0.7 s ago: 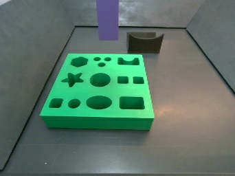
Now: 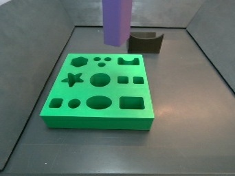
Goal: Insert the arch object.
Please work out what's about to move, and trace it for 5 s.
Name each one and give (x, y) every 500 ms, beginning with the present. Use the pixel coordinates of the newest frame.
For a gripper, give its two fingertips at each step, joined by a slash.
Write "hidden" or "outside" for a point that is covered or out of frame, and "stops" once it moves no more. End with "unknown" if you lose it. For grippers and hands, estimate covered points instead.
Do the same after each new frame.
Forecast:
purple arch block: (117, 17) (117, 17) (116, 17) (117, 20) (124, 25) (129, 28) (130, 32) (133, 39) (138, 45) (143, 47) (146, 48)
green shape-sorting board: (99, 92) (99, 92) (99, 92) (99, 92) (99, 92) (99, 92) (99, 92) (100, 93) (104, 93) (112, 94) (116, 93)
robot gripper: outside outside outside (119, 6)/(119, 1) (124, 12)/(124, 6) (129, 19)/(129, 13) (131, 25)/(131, 19) (134, 32)/(134, 26) (139, 39)/(139, 33) (145, 43)/(144, 37) (148, 45)/(146, 39)

